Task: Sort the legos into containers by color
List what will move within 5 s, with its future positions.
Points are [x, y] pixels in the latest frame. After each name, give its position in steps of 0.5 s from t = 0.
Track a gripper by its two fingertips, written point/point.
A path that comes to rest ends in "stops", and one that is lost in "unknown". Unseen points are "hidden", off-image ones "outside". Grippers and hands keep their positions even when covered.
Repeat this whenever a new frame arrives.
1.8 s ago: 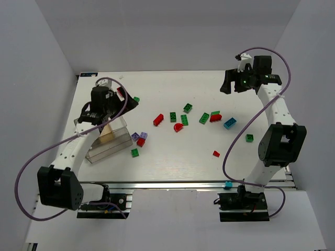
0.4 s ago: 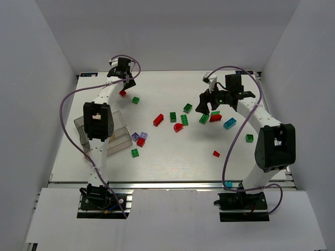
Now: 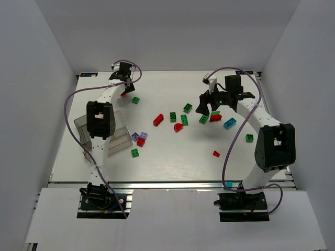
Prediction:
red sloped brick: [121, 92] [121, 92] hidden hidden hidden [88, 134] stops
long red brick: [158, 120] [158, 120] [158, 120] [158, 120] [158, 120] [158, 120] [158, 120] [158, 120] [158, 121] [141, 115] hidden
robot's left gripper: [117, 95]/[127, 91] [118, 94]/[123, 92] [119, 93]/[124, 91] [103, 90]/[108, 86] [85, 125]/[89, 121] [83, 136]/[91, 129] [86, 126]/[94, 117] [89, 124]/[101, 113] [91, 133]/[103, 120] [89, 131]/[101, 119] [72, 117]/[87, 106]
robot's right gripper: [196, 110]/[204, 102] [197, 112]/[204, 103] [197, 112]/[204, 104] [193, 113]/[199, 106] [188, 116]/[194, 108] [187, 119]/[193, 108] [180, 126]/[179, 112] [163, 124]/[156, 111] [161, 125]/[157, 119] [151, 117]/[149, 113] [98, 121]/[99, 117]

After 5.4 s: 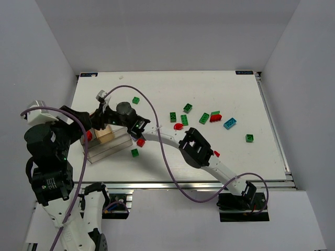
robot's left gripper: [70, 123]/[86, 112] [72, 127]/[89, 116] [74, 127]/[90, 117] [87, 121]/[90, 118] [110, 126]/[118, 119] [135, 135]/[145, 129] [150, 145]/[159, 144] [137, 144]/[150, 146] [134, 143]/[146, 146] [140, 142]/[146, 143] [137, 120]/[144, 120]
robot's right gripper: [85, 121]/[87, 118] [87, 129]/[90, 126] [83, 133]/[88, 126] [94, 122]/[95, 120] [158, 84]/[166, 75] [186, 107]/[192, 102] [196, 109]/[202, 104] [198, 112]/[204, 107] [198, 112]/[205, 107] [199, 112]/[206, 107] [198, 118]/[202, 112]

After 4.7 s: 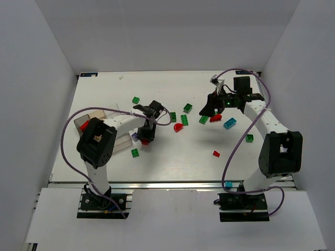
red square brick: [145, 141] hidden [87, 133] [87, 136] [87, 136] [87, 136] [87, 136] [87, 136] hidden hidden [87, 136]
red rounded brick: [178, 127] [178, 127] [178, 127] [178, 127] [178, 127] [178, 127] [178, 127] [178, 128] [162, 122] [128, 120] [97, 124]
robot's left gripper: [142, 140]/[148, 141] [107, 115]/[113, 112] [83, 131]/[88, 128] [81, 133]/[91, 126] [126, 111]/[131, 108] [176, 117]/[185, 118] [173, 126]/[184, 131] [173, 125]/[183, 129] [171, 129]/[177, 131] [118, 109]/[125, 107] [79, 127]/[86, 123]
robot's right gripper: [199, 113]/[205, 108] [196, 122]/[200, 116] [195, 123]/[199, 116] [195, 124]/[200, 116] [198, 119]/[204, 114] [206, 113]/[216, 109] [209, 112]/[220, 109] [209, 113]/[220, 109] [209, 113]/[219, 109] [206, 117]/[215, 113] [205, 117]/[213, 112]

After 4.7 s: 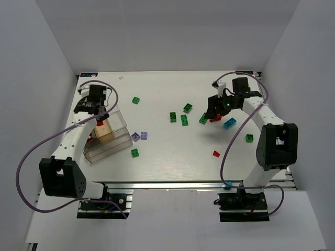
red rounded brick: [99, 122] [95, 125] [91, 128] [90, 129] [90, 129] [90, 129] hidden hidden hidden hidden [90, 129]
small red brick: [216, 154] [216, 154] [216, 154] [216, 154] [216, 154] [216, 154] [216, 154] [216, 154] [216, 154] [217, 156] [176, 126]
robot's left gripper: [94, 121]/[100, 117] [78, 130]/[84, 126] [76, 127]/[88, 120] [96, 110]/[103, 106] [108, 120]/[116, 114] [116, 120]/[124, 113] [122, 120]/[131, 114] [119, 123]/[128, 117] [117, 125]/[127, 119] [115, 126]/[125, 119] [106, 110]/[116, 104]
robot's right gripper: [205, 117]/[213, 113] [205, 117]/[213, 112] [205, 117]/[214, 112] [214, 105]/[220, 98] [222, 119]/[227, 109] [217, 119]/[222, 112] [211, 153]/[214, 144] [210, 152]/[216, 143] [211, 155]/[215, 148] [214, 156]/[215, 154] [176, 126]/[177, 124]

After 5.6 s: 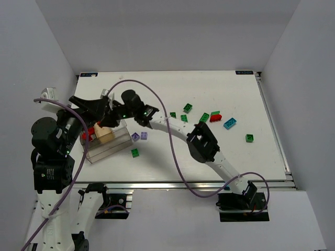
small red brick: [100, 124] [93, 137] [92, 138] [91, 138] hidden hidden hidden hidden hidden hidden hidden
long red curved brick: [216, 118] [216, 118] [216, 118] [216, 118] [216, 118] [216, 118] [216, 118] [216, 118] [216, 118] [215, 118] [206, 119]
robot's left gripper: [95, 104]/[105, 98] [96, 111]/[107, 105] [96, 114]/[108, 108] [97, 114]/[108, 108] [118, 99]/[119, 98] [139, 109]/[146, 105] [150, 113]/[158, 109] [153, 116]/[161, 112] [154, 117]/[163, 113] [155, 117]/[163, 114] [165, 119]/[173, 116]
robot's right gripper: [99, 124]/[100, 122] [82, 130]/[83, 128] [87, 131]/[88, 129] [85, 133]/[89, 126] [131, 91]/[136, 87] [206, 100]/[219, 96] [212, 116]/[226, 113] [211, 118]/[225, 116] [209, 121]/[222, 119] [211, 121]/[221, 119] [204, 121]/[208, 111]

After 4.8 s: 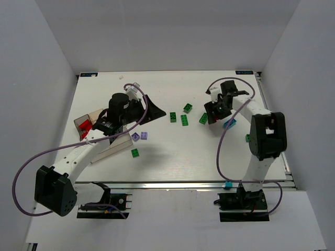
long red curved brick: [214, 118] [198, 120] [189, 122] [187, 120] [185, 121] [189, 121] [189, 121] [188, 121] [186, 122] [173, 126] [160, 125]
green square brick: hidden [194, 116] [186, 119] [183, 118] [181, 118] [160, 115] hidden hidden [103, 133] [104, 132] [105, 131]
robot's left gripper: [157, 117]/[165, 113] [171, 117]/[179, 115] [178, 115]/[186, 113] [182, 118]/[186, 117] [180, 118]/[184, 117] [157, 116]/[162, 114] [114, 119]/[120, 116] [97, 125]/[103, 122] [93, 127]/[103, 123] [108, 114]/[116, 110] [144, 118]/[153, 113]
robot's right gripper: [209, 123]/[219, 118] [197, 126]/[197, 114] [187, 130]/[186, 118] [186, 127]/[185, 115] [186, 127]/[186, 115] [188, 127]/[189, 115] [188, 127]/[189, 115] [187, 128]/[189, 116] [186, 128]/[188, 117] [177, 132]/[177, 119] [158, 133]/[156, 120]

